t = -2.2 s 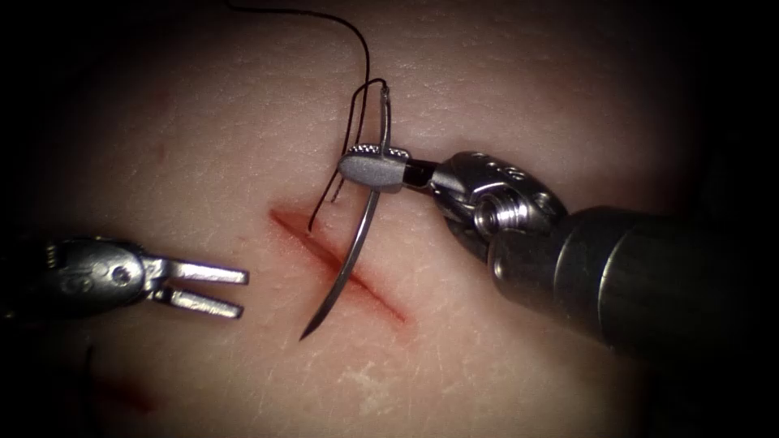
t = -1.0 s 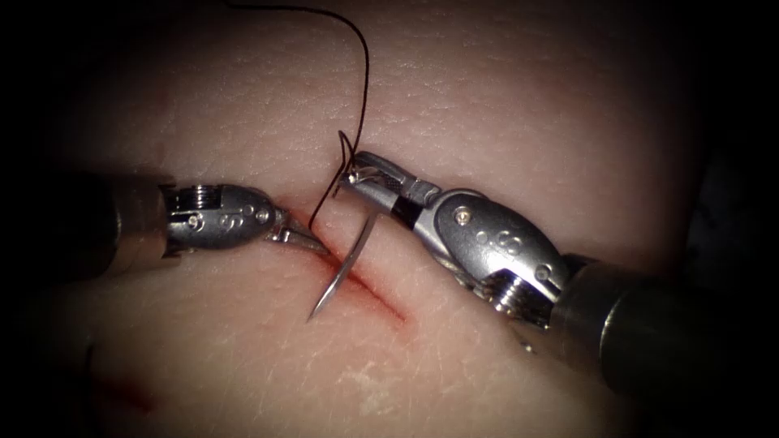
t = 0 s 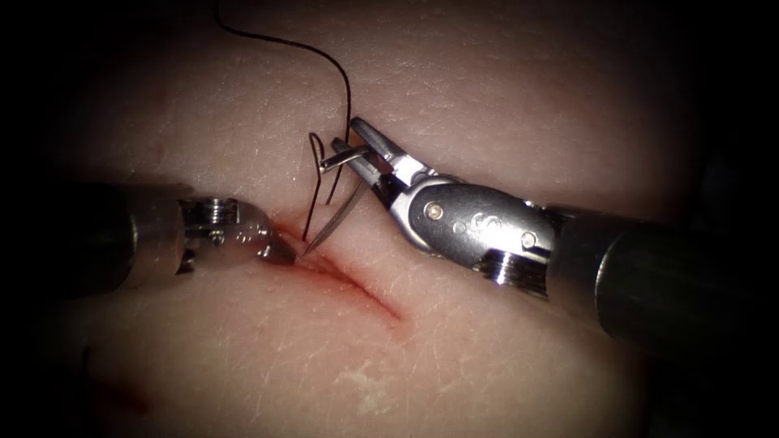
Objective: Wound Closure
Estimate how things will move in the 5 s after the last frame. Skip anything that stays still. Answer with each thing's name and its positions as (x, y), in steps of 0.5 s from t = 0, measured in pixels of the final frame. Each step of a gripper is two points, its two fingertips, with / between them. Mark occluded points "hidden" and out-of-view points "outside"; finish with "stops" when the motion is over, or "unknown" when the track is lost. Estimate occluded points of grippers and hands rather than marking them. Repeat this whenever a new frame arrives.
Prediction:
curved metal suture needle: (347, 201) (330, 221) (324, 227) (325, 224) (326, 221) (326, 220) (324, 222) (317, 226) (309, 233) (305, 240) (302, 246)
black suture thread: (320, 106) (293, 119) (286, 123) (291, 120) (296, 117) (298, 117) (301, 114) (303, 110) (304, 108) stops
left gripper: (296, 255)/(292, 263) (292, 262)/(288, 270) (283, 269)/(278, 279) (269, 279)/(264, 289) (255, 288)/(251, 300) (246, 296)/(243, 308) (247, 298)/(245, 309) (242, 300)/(240, 312) (239, 304)/(236, 315) (239, 308)/(236, 319) (239, 311)/(237, 323)
right gripper: (333, 141)/(353, 120) (314, 164)/(331, 144) (306, 172)/(323, 153) (306, 171)/(324, 152) (306, 169)/(325, 151) (308, 170)/(326, 152) (310, 165)/(328, 146) (308, 163)/(326, 145) (304, 165)/(320, 149) (303, 171)/(317, 155) (302, 179)/(315, 164)

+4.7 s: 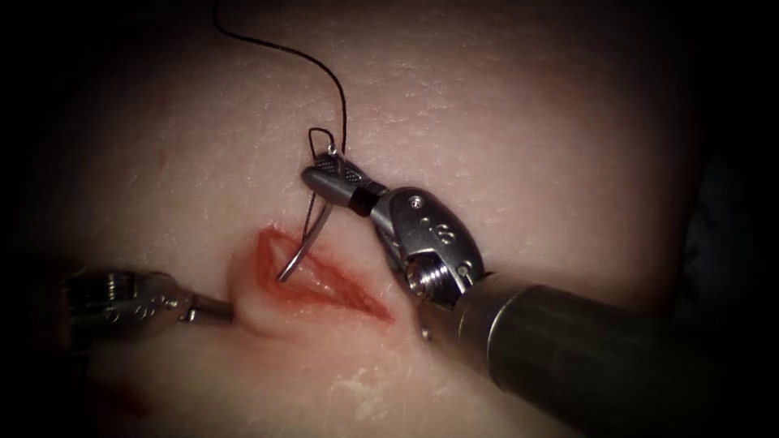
curved metal suture needle: (304, 242) (300, 249) (290, 260) (282, 275) (257, 299) (263, 293) (277, 280) (280, 278) (281, 278) (273, 267) (238, 315)
black suture thread: (307, 107) (309, 108) (308, 113) (311, 117) (313, 126) (318, 124) (323, 120) (326, 120) (328, 120) (316, 115) (316, 140)
left gripper: (239, 309)/(236, 320) (238, 312)/(236, 324) (232, 314)/(229, 326) (230, 314)/(227, 326) (235, 309)/(233, 320) (234, 303)/(224, 332) (231, 298)/(212, 349) (250, 307)/(225, 357) (275, 319)/(245, 362) (270, 321)/(259, 340) (233, 351)/(218, 375)
right gripper: (303, 174)/(318, 157) (298, 185)/(310, 170) (281, 203)/(294, 189) (271, 225)/(283, 210) (240, 259)/(252, 236) (289, 252)/(296, 227) (358, 235)/(360, 210) (370, 236)/(372, 210) (369, 241)/(371, 215) (375, 244)/(377, 219) (377, 239)/(378, 229)

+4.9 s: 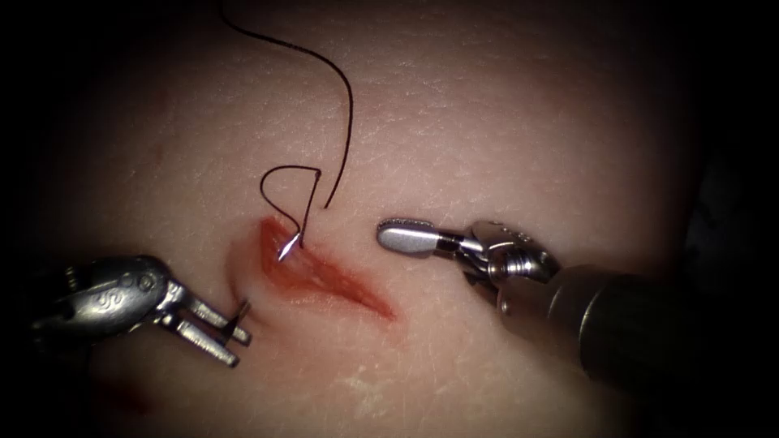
curved metal suture needle: (247, 303) (202, 361) (146, 324) (139, 297) (138, 280) (148, 269) (148, 256) (96, 234) (37, 195) (34, 195) (41, 175)
black suture thread: (312, 127) (335, 195) (320, 127) (302, 144) (295, 146) (283, 174) (271, 201) (266, 177) (234, 155) (234, 158) (234, 166)
left gripper: (250, 339)/(235, 363) (169, 399)/(150, 426) (95, 375)/(83, 406) (80, 363)/(68, 395) (85, 348)/(75, 380) (91, 334)/(86, 366) (92, 322)/(93, 350) (69, 322)/(73, 347) outside outside (4, 221)/(12, 242)
right gripper: (377, 236)/(379, 226) (374, 249)/(376, 241) (352, 310)/(363, 240) (262, 331)/(279, 255) (251, 273)/(256, 259) (241, 324)/(246, 311) (211, 396)/(222, 354) (219, 400)/(238, 319) (259, 347)/(278, 271) (242, 308)/(257, 258) (262, 305)/(268, 286)

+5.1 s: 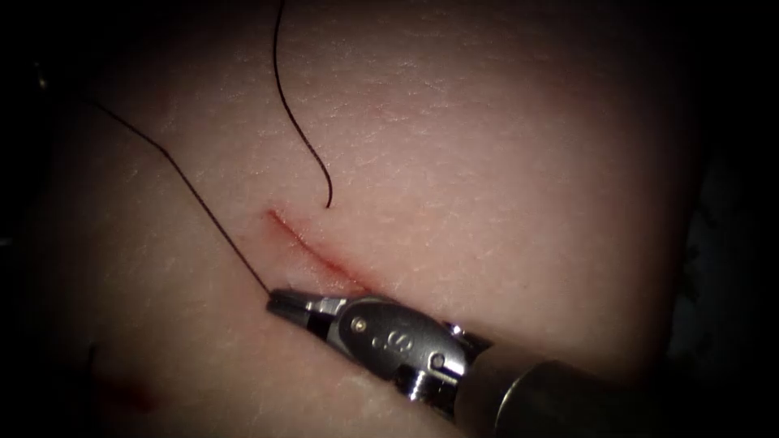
curved metal suture needle: (43, 170) (113, 204) (107, 223) (73, 189) (75, 189) (77, 189) (80, 185) (79, 184) (77, 183) hidden hidden
black suture thread: (234, 168) (253, 241) (241, 251) (235, 181) (237, 179) (241, 185) (243, 229) (250, 227) (256, 224) (231, 181) (224, 169)
left gripper: (4, 221)/(12, 242) (85, 248)/(100, 274) (82, 274)/(94, 298) (51, 240)/(62, 263) (54, 237)/(66, 262) (55, 238)/(67, 262) (58, 232)/(73, 257) (58, 231)/(73, 254) (58, 229)/(72, 251) outside outside
right gripper: (268, 307)/(271, 293) (229, 415)/(234, 402) (189, 436)/(184, 425) (253, 392)/(267, 309) (265, 325)/(279, 254) (271, 302)/(276, 288) (214, 436)/(219, 423) (240, 416)/(247, 373) (266, 395)/(274, 322) (291, 420)/(297, 339) (284, 348)/(294, 273)

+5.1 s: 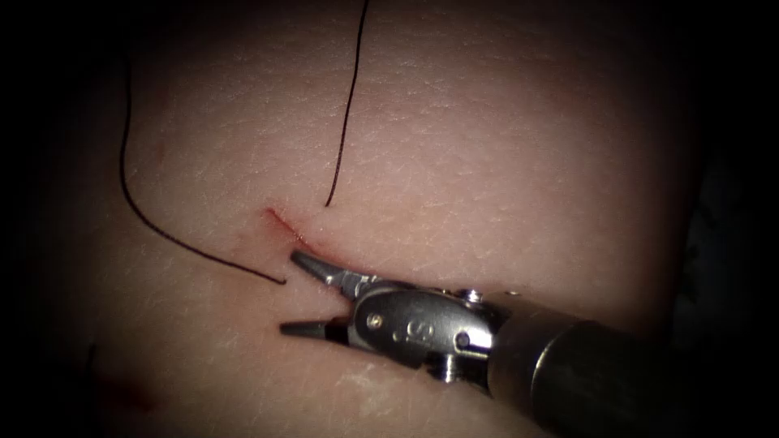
black suture thread: (224, 169) (223, 196) (222, 223) (220, 251) (214, 248) (207, 246) (202, 244) (202, 243) (204, 248) (219, 238) (218, 238)
right gripper: (281, 328)/(292, 255) outside outside outside outside outside (269, 318)/(273, 287) (262, 358)/(265, 343) outside (234, 426)/(236, 362) (278, 375)/(280, 299)

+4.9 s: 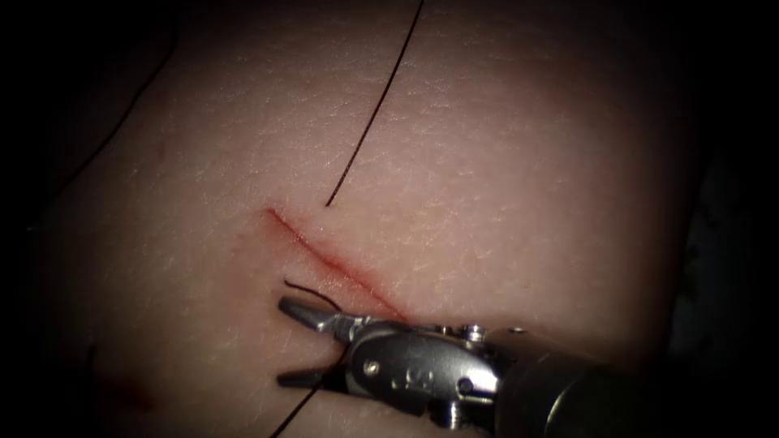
black suture thread: (219, 238) (216, 236) (213, 235) (215, 235) (227, 237) (235, 233) stops
left gripper: (23, 208)/(35, 227) outside outside outside (29, 184)/(42, 203) (73, 176)/(86, 193) (98, 171)/(112, 188) stops
right gripper: (278, 380)/(280, 303) (278, 357)/(282, 282) (279, 330)/(283, 268) (274, 315)/(277, 302) (257, 412)/(258, 398) outside outside outside (270, 292)/(273, 280) outside outside

